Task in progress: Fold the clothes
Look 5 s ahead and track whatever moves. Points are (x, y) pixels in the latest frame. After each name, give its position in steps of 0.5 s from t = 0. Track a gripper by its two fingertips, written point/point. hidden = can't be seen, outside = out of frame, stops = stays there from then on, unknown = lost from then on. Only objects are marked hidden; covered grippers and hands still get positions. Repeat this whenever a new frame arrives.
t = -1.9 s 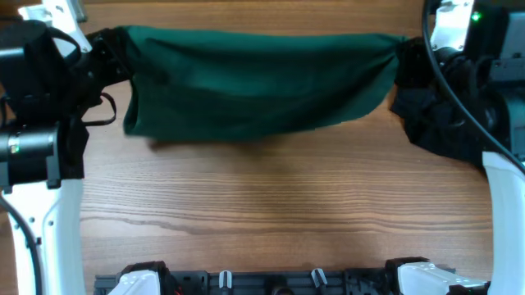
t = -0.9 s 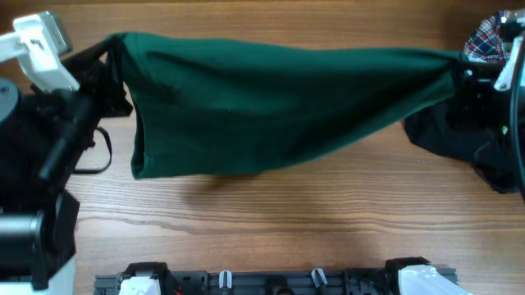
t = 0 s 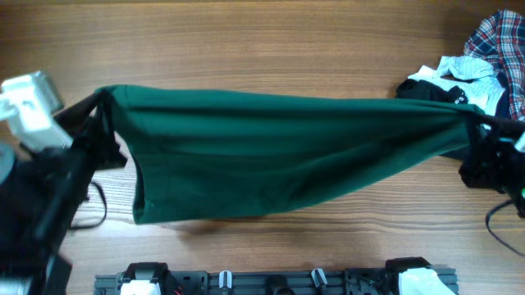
dark green shorts: (273, 148) (282, 131) (279, 113) (269, 105) (264, 107) (262, 109) (260, 114) stops
robot's left gripper: (107, 87)/(107, 87) (128, 60)/(128, 60) (140, 38)/(140, 38) (154, 28)/(154, 28) (167, 33)/(167, 33) (169, 35)/(170, 35) (149, 28)/(179, 18) (144, 65)/(179, 53) (140, 115)/(180, 102) (138, 115)/(179, 102) (108, 126)/(154, 104)
robot's right gripper: (467, 113)/(467, 113) (452, 91)/(453, 91) (411, 39)/(411, 39) (375, 19)/(375, 19) (357, 18)/(357, 18) (348, 24)/(348, 24) (330, 17)/(366, 18) (333, 50)/(369, 54) (332, 87)/(369, 95) (341, 80)/(382, 86) (369, 124)/(413, 135)

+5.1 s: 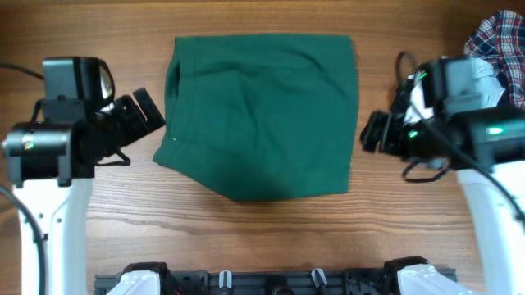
robot's left gripper: (111, 133)/(155, 110) (136, 159)/(168, 136) (149, 167)/(176, 148) (157, 170)/(178, 155) (170, 159)/(170, 159) stops
robot's right gripper: (362, 138)/(404, 150) (332, 166)/(362, 178) (328, 176)/(356, 189) (328, 176)/(356, 188) (329, 185)/(357, 198) (332, 183)/(356, 194) (330, 181)/(352, 191) (321, 173)/(336, 181) (328, 188)/(329, 188) (342, 162)/(345, 164) (352, 162)/(356, 165)

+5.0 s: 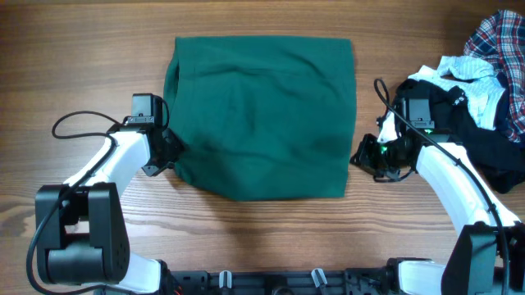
dark green shorts: (261, 117) (261, 117) (261, 117) (261, 117) (260, 114) (259, 107) (259, 103) (257, 102) (256, 102) (254, 102) (256, 108)
robot's left gripper: (170, 158)/(170, 158) (170, 158)/(170, 158) (170, 158)/(170, 158) (170, 158)/(170, 158) (170, 158)/(170, 158) (170, 158)/(171, 157) (169, 155)/(169, 155) (148, 128)/(148, 128) (140, 106)/(140, 106) (141, 105)/(141, 105) (142, 115)/(143, 115)
robot's right gripper: (352, 162)/(356, 165) (336, 177)/(354, 186) (334, 190)/(348, 197) (333, 195)/(334, 195) (337, 180)/(337, 180) (345, 143)/(345, 143) (351, 134)/(351, 135) (354, 142)/(354, 142) (362, 110)/(362, 110) (367, 110)/(367, 110) (365, 128)/(366, 128)

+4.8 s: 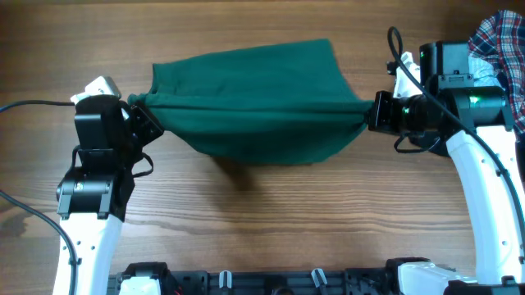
dark green shorts: (254, 104) (258, 113) (248, 137) (246, 138) stops
robot's left gripper: (141, 108)/(141, 108) (147, 141)/(147, 140) (145, 159)/(145, 159) (141, 165)/(157, 155) (150, 168)/(160, 163) (158, 161)/(161, 160) (167, 97)/(171, 95) (174, 88)/(179, 85) (174, 88)/(180, 85) (177, 86)/(181, 84) (176, 82)/(176, 82)
robot's right gripper: (366, 118)/(366, 118) (366, 141)/(366, 141) (352, 159)/(375, 164) (348, 153)/(377, 161) (347, 151)/(377, 158) (326, 156)/(354, 159) (304, 104)/(327, 104) (300, 73)/(323, 72) (283, 93)/(304, 91) (282, 85)/(301, 83) (294, 86)/(297, 85)

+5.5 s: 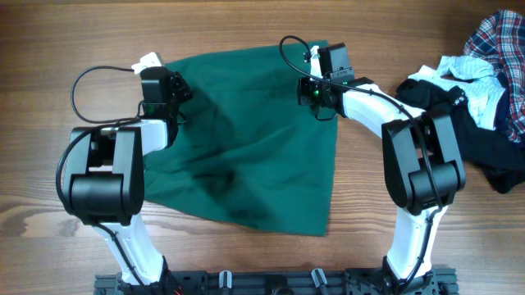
robot's left gripper: (174, 77)/(174, 77) (176, 83)/(176, 83) (175, 81)/(175, 81) (169, 80)/(169, 80) (160, 63)/(166, 61) (147, 57)/(167, 51) (128, 27)/(157, 17) (137, 54)/(162, 42) (149, 70)/(172, 57) (149, 70)/(173, 58) (154, 67)/(178, 55)
robot's right gripper: (301, 89)/(302, 89) (301, 88)/(302, 88) (304, 87)/(305, 87) (325, 79)/(326, 79) (324, 59)/(328, 59) (310, 45)/(338, 42) (311, 18)/(343, 14) (306, 29)/(335, 25) (305, 34)/(331, 30) (307, 46)/(326, 44) (307, 49)/(326, 47)

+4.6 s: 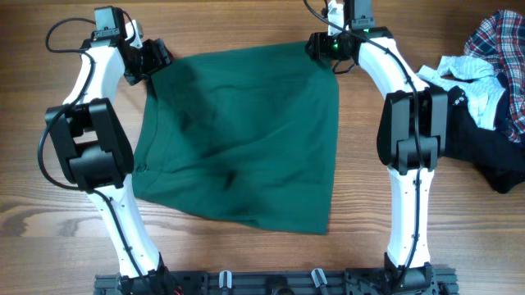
robot's left gripper: (150, 70)/(174, 58) (156, 66)/(180, 54) (164, 68)/(178, 62) (171, 68)/(171, 68) (158, 54)/(159, 54) (149, 53)/(149, 53) (144, 56)/(144, 55) stops
robot's right gripper: (307, 48)/(326, 47) (307, 49)/(326, 47) (308, 49)/(324, 48) (316, 50)/(316, 50) (324, 45)/(324, 45) (333, 51)/(333, 51) (331, 56)/(335, 56) (311, 82)/(327, 83) (308, 94)/(321, 96) (302, 89)/(314, 90) (295, 89)/(306, 90)

